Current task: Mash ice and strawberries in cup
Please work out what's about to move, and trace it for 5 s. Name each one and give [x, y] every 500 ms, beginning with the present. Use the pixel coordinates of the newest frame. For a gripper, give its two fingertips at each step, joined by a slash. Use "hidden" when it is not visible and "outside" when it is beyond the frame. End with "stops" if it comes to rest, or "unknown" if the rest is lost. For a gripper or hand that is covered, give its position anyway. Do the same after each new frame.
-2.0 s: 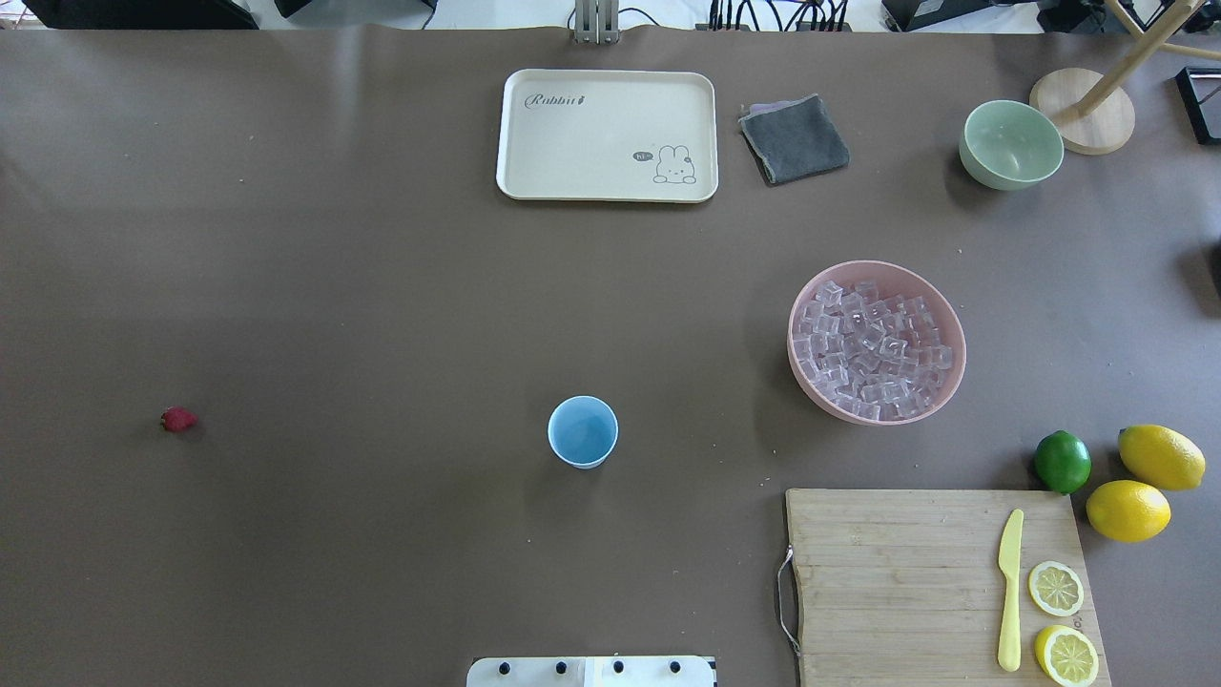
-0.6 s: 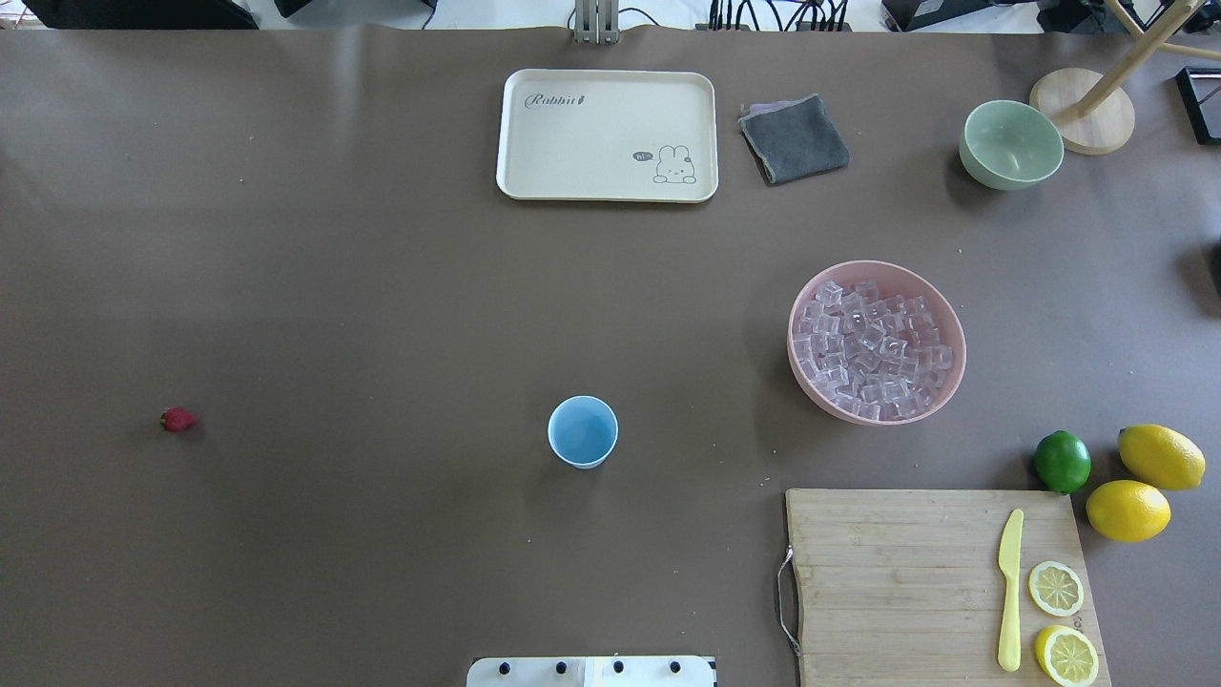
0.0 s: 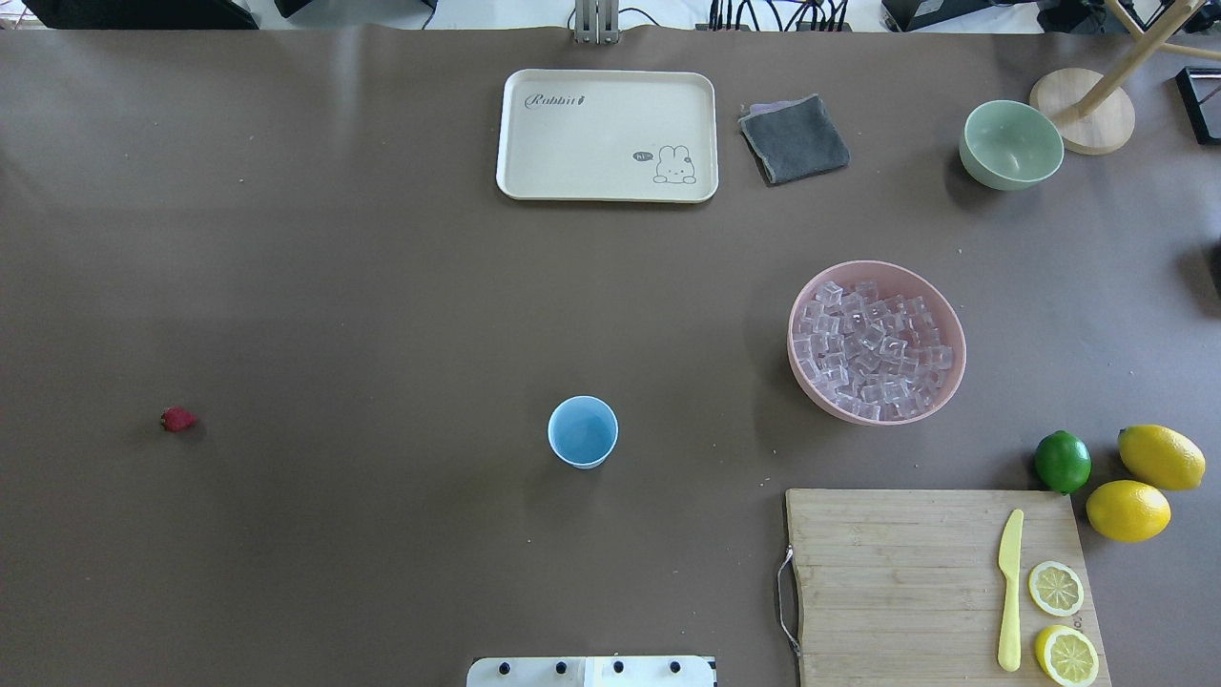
robot's right gripper: outside outside outside [1184, 73]/outside [1096, 94]/[1182, 101] [1034, 136]/[1118, 139] [954, 188]/[1037, 185] [911, 237]/[991, 228] [901, 265]/[980, 254] [873, 299]/[950, 289] [855, 323]/[930, 309]

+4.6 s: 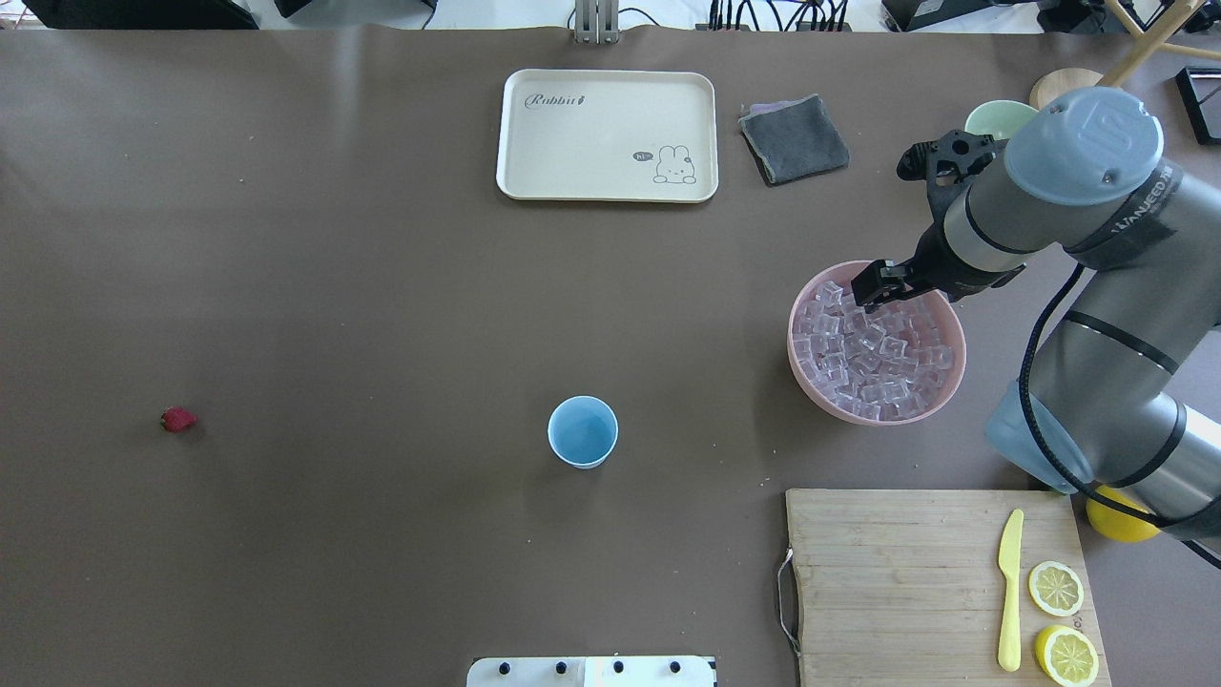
clear ice cube: [853, 342] [853, 342] [853, 342] [853, 342] [852, 342] [847, 330] [829, 283] [812, 237] [784, 207] [699, 263] [601, 341]
robot's right gripper: [868, 306]/[944, 295] [854, 325]/[929, 312] [855, 334]/[925, 320] [848, 348]/[917, 333] [852, 356]/[905, 344] [867, 346]/[888, 341] [879, 305]/[901, 302] [850, 229]/[874, 226] [767, 206]/[790, 201] [686, 256]/[709, 250] [603, 321]/[626, 313]

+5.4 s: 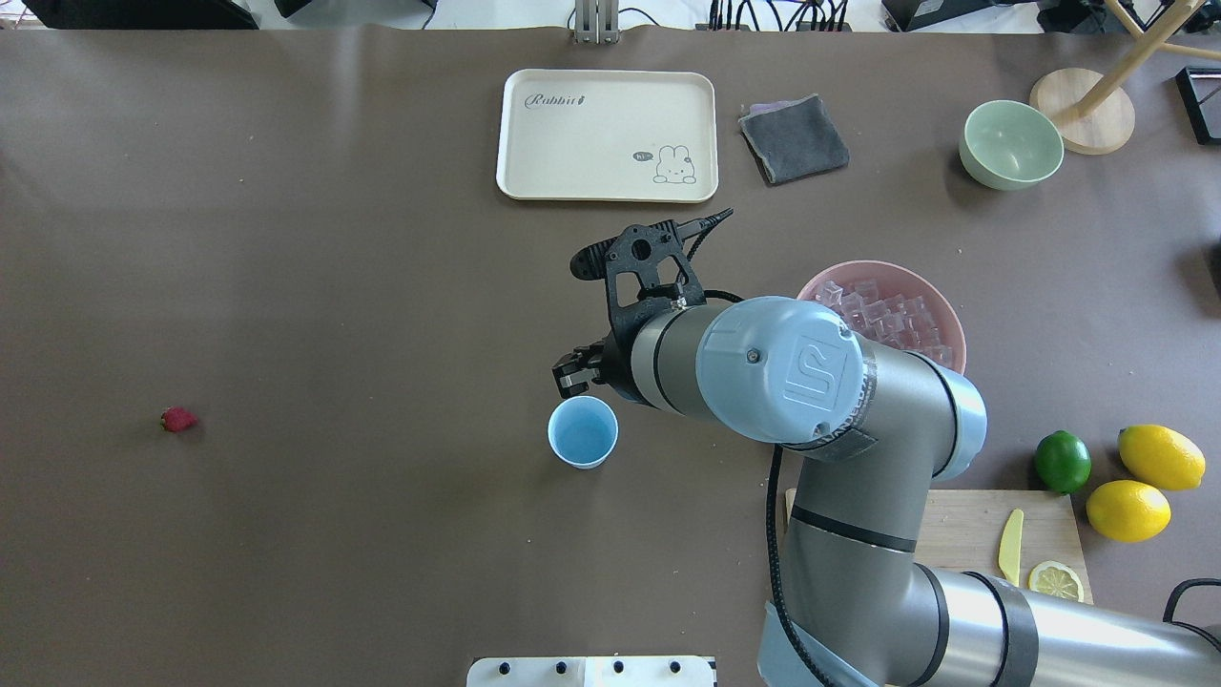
clear ice cube: [572, 384] [564, 396] [562, 414] [561, 434] [577, 435] stops
robot's right gripper: [580, 355]/[602, 346] [571, 369]/[592, 361] [569, 388]/[590, 378] [566, 406]/[587, 397] [553, 415]/[596, 395] [564, 361]/[638, 332] [669, 266]/[742, 249] [796, 232]/[869, 223] [860, 262]/[933, 257] [840, 310]/[912, 299] [839, 322]/[904, 311]

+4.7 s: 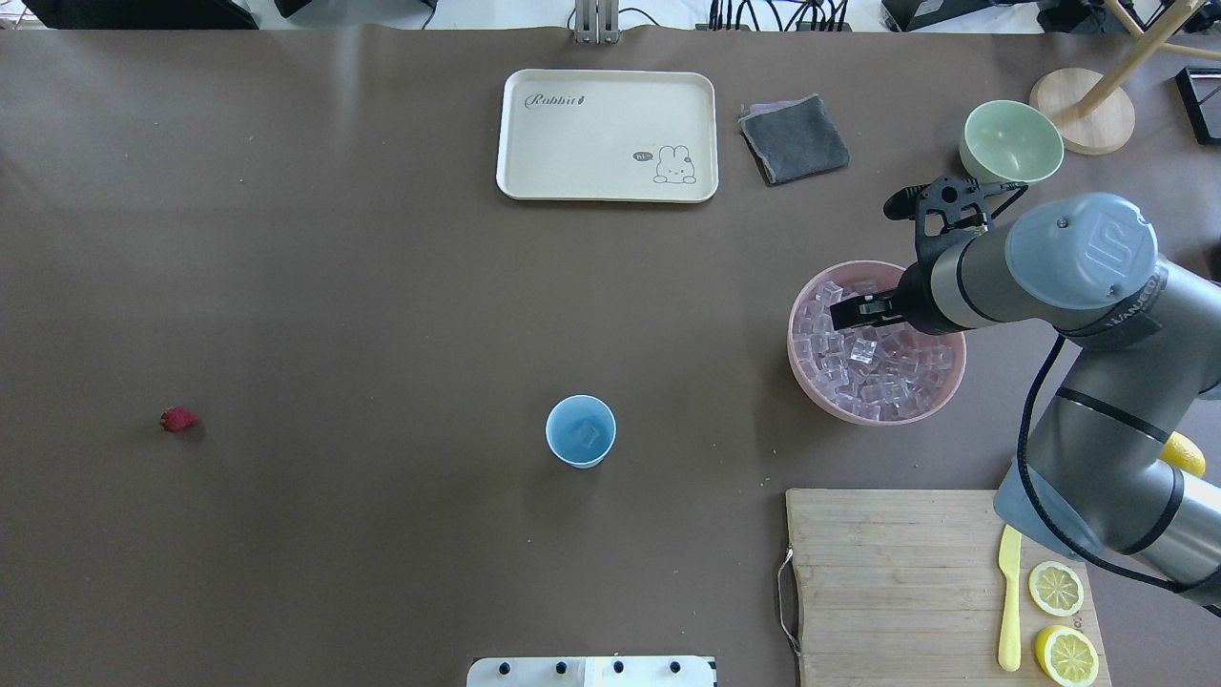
clear ice cube: [860, 351] [860, 351] [858, 350] [854, 349] [854, 343] [860, 302] [818, 274] [753, 258] [676, 299] [624, 339] [592, 377]
robot's right gripper: [840, 319]/[908, 308] [839, 331]/[895, 321] [842, 343]/[898, 332] [844, 349]/[892, 339] [856, 344]/[881, 339] [867, 307]/[893, 304] [823, 254]/[850, 250] [745, 255]/[772, 249] [669, 288]/[696, 280] [618, 322]/[645, 312] [588, 356]/[614, 343]

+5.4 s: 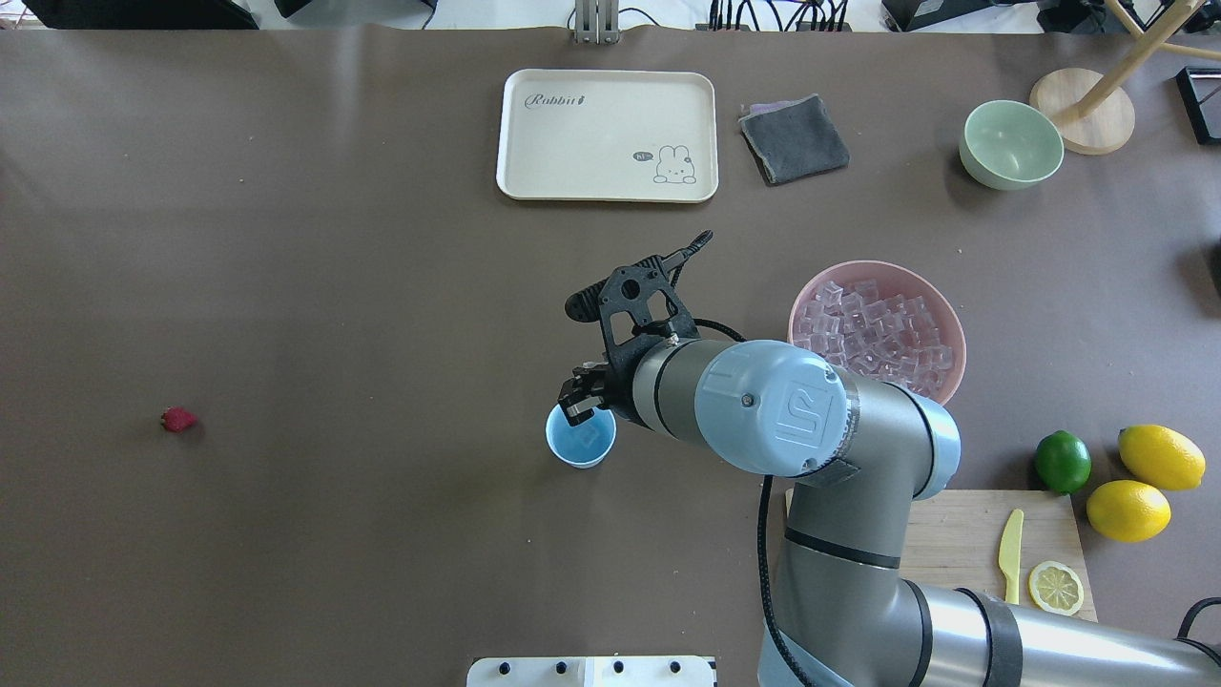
clear ice cube: [578, 406] [572, 423] [566, 440] [572, 442] [586, 431] stops
robot's right gripper: [579, 375]/[603, 361] [574, 387]/[598, 373] [569, 406]/[593, 392] [564, 416]/[588, 401] [545, 423]/[608, 384] [575, 360]/[646, 323] [634, 295]/[707, 271] [717, 251]/[789, 234] [843, 238]/[914, 224] [876, 245]/[947, 233] [876, 253]/[946, 243]

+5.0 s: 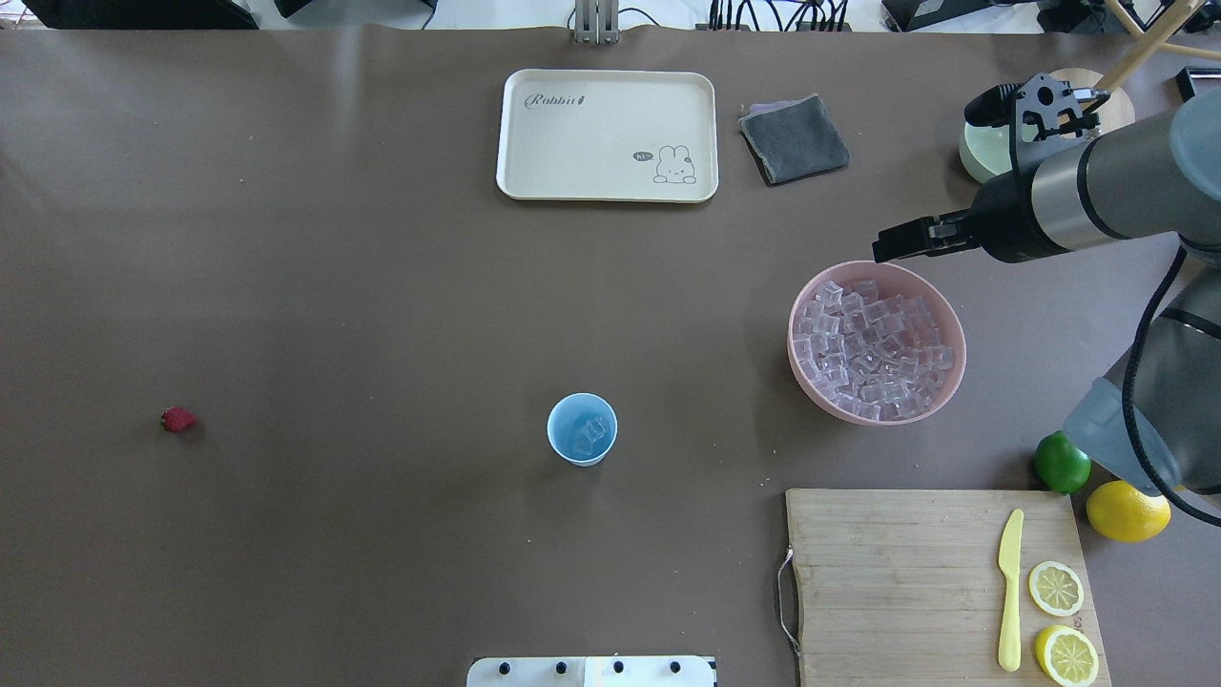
clear ice cube: [837, 340] [837, 340] [837, 340] [837, 340] [837, 340] [837, 340] [837, 340] [839, 339] [844, 335] [849, 324] [854, 312]
robot's right gripper: [875, 254]/[945, 244] [846, 295]/[919, 283] [848, 315]/[922, 298] [852, 332]/[925, 315] [853, 343]/[924, 326] [852, 347]/[923, 330] [842, 345]/[913, 331] [842, 347]/[911, 333] [857, 343]/[889, 337] [870, 332]/[890, 328] [873, 327]/[894, 324]

